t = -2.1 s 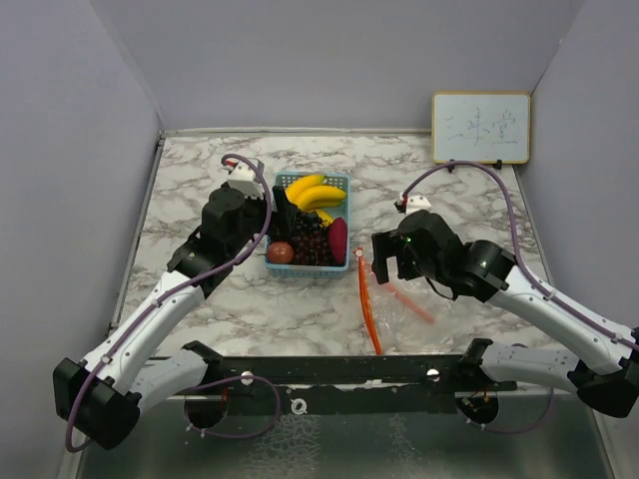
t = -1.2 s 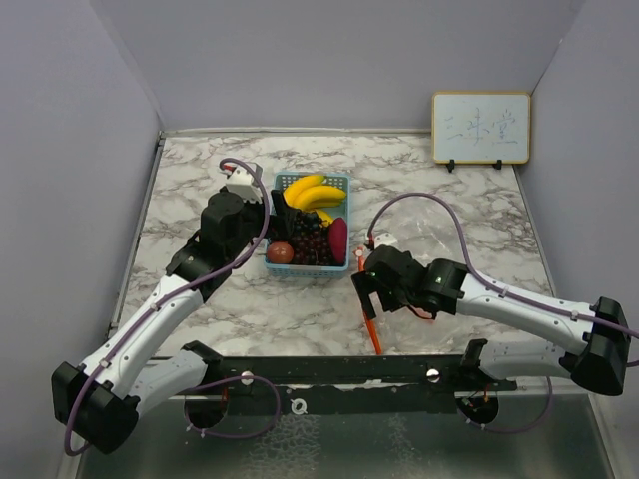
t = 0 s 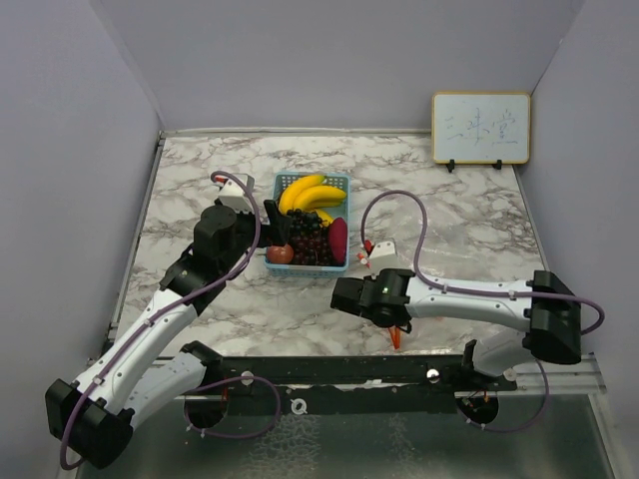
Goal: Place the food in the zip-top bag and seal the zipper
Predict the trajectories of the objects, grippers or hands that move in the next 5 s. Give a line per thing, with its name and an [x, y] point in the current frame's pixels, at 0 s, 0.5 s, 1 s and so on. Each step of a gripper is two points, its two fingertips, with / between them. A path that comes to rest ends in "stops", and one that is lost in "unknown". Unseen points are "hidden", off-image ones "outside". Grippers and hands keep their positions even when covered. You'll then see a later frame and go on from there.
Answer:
clear zip-top bag with orange zipper: [427, 285] [407, 261] [397, 249] [384, 239] [339, 212] [278, 204] [252, 215] [245, 229] [230, 237] stops
robot's left gripper: [260, 214]/[290, 217] [309, 233]/[325, 244] [345, 242]/[356, 258] [358, 249]/[359, 250] [306, 205]/[307, 205] [239, 198]/[240, 198] [241, 229]/[242, 229] [222, 234]/[222, 234] [207, 243]/[208, 243] stops
robot's right gripper: [394, 295]/[396, 295] [388, 261]/[390, 260] [371, 250]/[373, 250] [372, 248]/[374, 248] [397, 237]/[399, 237] [309, 202]/[315, 200] [271, 223]/[303, 200] [306, 210]/[338, 195] [300, 226]/[328, 212] [295, 232]/[321, 218] [294, 226]/[315, 214]

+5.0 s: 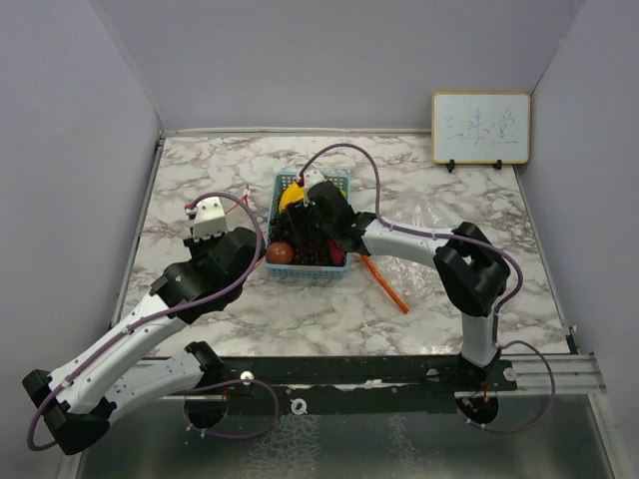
clear zip-top bag with orange zipper: [226, 235] [226, 235] [235, 229] [237, 230] [232, 233] [226, 241] [223, 256] [223, 256] [223, 254] [226, 258] [228, 260]
black grape bunch: [305, 222] [302, 220] [310, 208] [290, 230] [269, 240] [253, 251] [244, 275] [240, 275] [241, 271] [245, 275] [245, 277]
red grape bunch: [313, 249] [310, 247] [310, 247] [310, 247] [310, 247] [310, 247] [310, 247] [310, 247] [310, 248] [307, 250] [291, 259]
purple sweet potato: [336, 242] [334, 241] [335, 241] [335, 241] [335, 241] [335, 241] [335, 241] [335, 241] [337, 241] [343, 255] [348, 294]
robot's left gripper: [206, 241]/[207, 241] [208, 241]/[208, 241] [225, 240]/[226, 240] [238, 238]/[238, 238] [241, 236]/[242, 235] [237, 244]/[237, 244] [218, 250]/[218, 250] [206, 243]/[206, 242] [211, 240]/[211, 240] [215, 242]/[215, 242] [220, 243]/[220, 243]
robot's right gripper: [294, 225]/[314, 215] [309, 221]/[311, 219] [315, 206]/[318, 205] [292, 228]/[294, 227] [268, 234]/[269, 232] [262, 231]/[281, 217] [286, 227]/[307, 216] [299, 237]/[316, 225] [304, 242]/[307, 240] [304, 233]/[305, 231] [282, 239]/[283, 238]

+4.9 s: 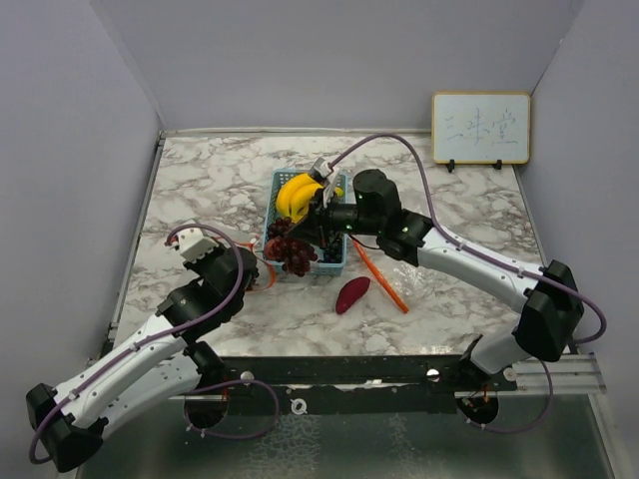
clear zip-top bag with orange zipper: [228, 259] [228, 261] [228, 266] [229, 269] [230, 270] [225, 271] [222, 273] [222, 273] [223, 274] [232, 270] [252, 258]
black grape bunch: [245, 276] [245, 278] hidden hidden hidden hidden [243, 292] [243, 292] [243, 293] [243, 293] hidden
red grape bunch: [294, 254] [280, 274] [272, 275] [268, 275] [270, 278] [277, 290] [285, 300] [287, 298] [289, 296] [279, 262] [282, 258]
robot's left gripper: [219, 243]/[219, 243] [224, 245]/[224, 245] [231, 245]/[231, 245] [252, 262]/[252, 262] [248, 257]/[248, 257] [240, 262]/[240, 262] [239, 260]/[239, 260] [238, 265]/[238, 265] [237, 267]/[237, 266] [240, 262]/[240, 261] [255, 240]/[255, 239]
robot's right gripper: [288, 234]/[289, 232] [264, 253]/[264, 252] [250, 256]/[251, 255] [255, 241]/[256, 241] [256, 256]/[257, 255] [262, 258]/[277, 251] [284, 293]/[302, 283] [276, 313]/[296, 300] [292, 293]/[296, 291] [278, 255]/[281, 252] [282, 255]/[285, 252]

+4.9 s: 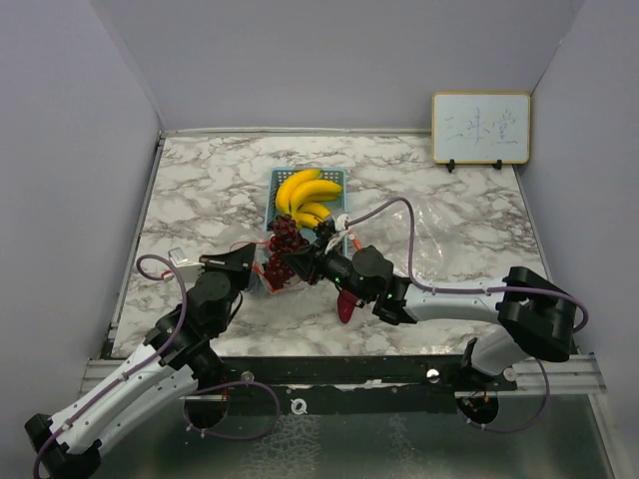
clear zip-top bag with orange zipper: [252, 262] [254, 242] [246, 237] [250, 257] [254, 265] [256, 263] [258, 265] [260, 264] [262, 265] [260, 266] [259, 269]
red grape bunch: [282, 258] [282, 257] [279, 255] [274, 268] [275, 270] [276, 267] [270, 266] [264, 250] [273, 267] [272, 274] [273, 278]
robot's left gripper: [252, 244]/[252, 244] [268, 227]/[268, 227] [269, 225]/[269, 225] [256, 246]/[256, 245] [251, 241]/[251, 241] [255, 239]/[255, 239] [255, 237]/[255, 237] [234, 263]/[234, 263] [239, 260]/[239, 260] stops
robot's right gripper: [282, 254]/[285, 252] [271, 261]/[274, 258] [260, 255]/[270, 247] [272, 258]/[296, 240] [294, 283]/[314, 270] [275, 283]/[291, 275] [278, 280]/[280, 279] [281, 250]/[282, 249] [282, 253]/[292, 244] [319, 272]/[344, 259] [339, 307]/[370, 301]

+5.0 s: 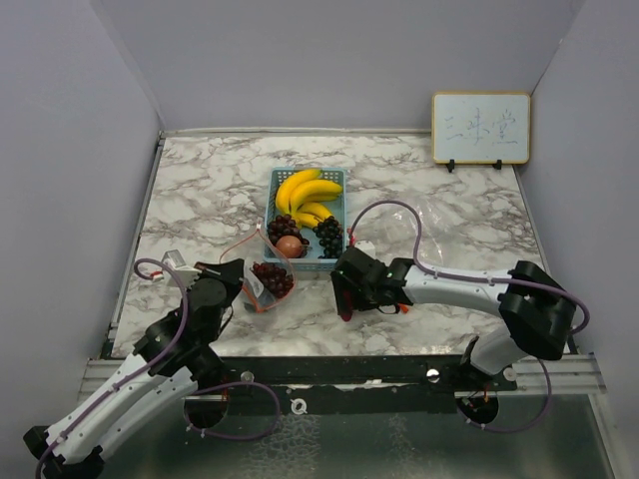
clear zip-top bag with orange zipper: [259, 269] [256, 271] [256, 271] [256, 272] [253, 274] [245, 279] stops
red grape bunch: [273, 278] [270, 279] [270, 279] [271, 280] [269, 280] [260, 284] [258, 285] [258, 285] hidden hidden hidden
purple sweet potato: [345, 298] [344, 293] [308, 267] [260, 265] [266, 279] [258, 283] [256, 285] [256, 285] [252, 275] stops
round reddish fruit: [289, 246] [289, 246] [289, 246] hidden [289, 246] [289, 246] [290, 246] [264, 262] [259, 290] [260, 298] [261, 299]
robot's left gripper: [240, 260]/[240, 260] [235, 263]/[235, 263] [236, 263]/[236, 263] [237, 263]/[237, 262] [232, 262]/[232, 262] [221, 263]/[222, 263] [221, 266]/[221, 265] [220, 265]/[220, 265] [222, 264]/[222, 264] [219, 266]/[219, 266] [217, 267]/[217, 267]
robot's right gripper: [340, 308]/[371, 301] [331, 293]/[353, 290] [308, 275]/[321, 269] [250, 273]/[265, 260] [267, 245]/[295, 228] [278, 245]/[305, 234] [282, 248]/[295, 242] [262, 257]/[274, 243] [248, 291]/[270, 266] [270, 224]/[302, 210] [274, 238]/[300, 228]

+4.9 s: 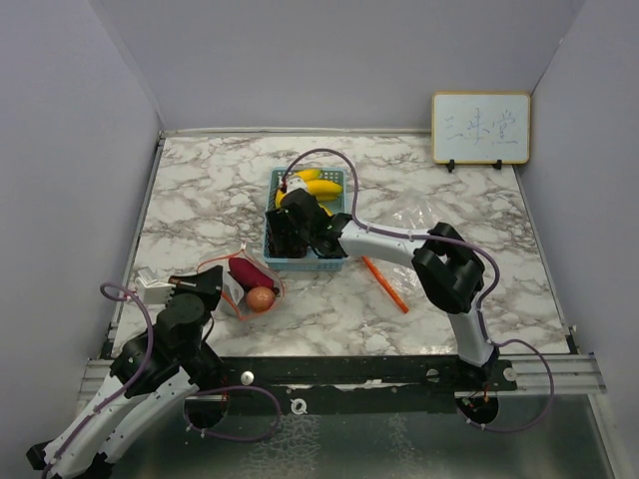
red grape bunch: [288, 239] [287, 235] [294, 217] [281, 243] [266, 269] [260, 265] [256, 275] [253, 280] [248, 280] [247, 283] [247, 284]
robot's right gripper: [275, 237]/[302, 227] [287, 229]/[289, 229] [300, 210]/[302, 209] [278, 234]/[279, 232] [257, 255]/[258, 253] [249, 254]/[250, 252] [245, 258]/[245, 256] [240, 278]/[241, 276] [243, 295]/[247, 289] [258, 284]/[274, 262] [273, 305]/[288, 291]

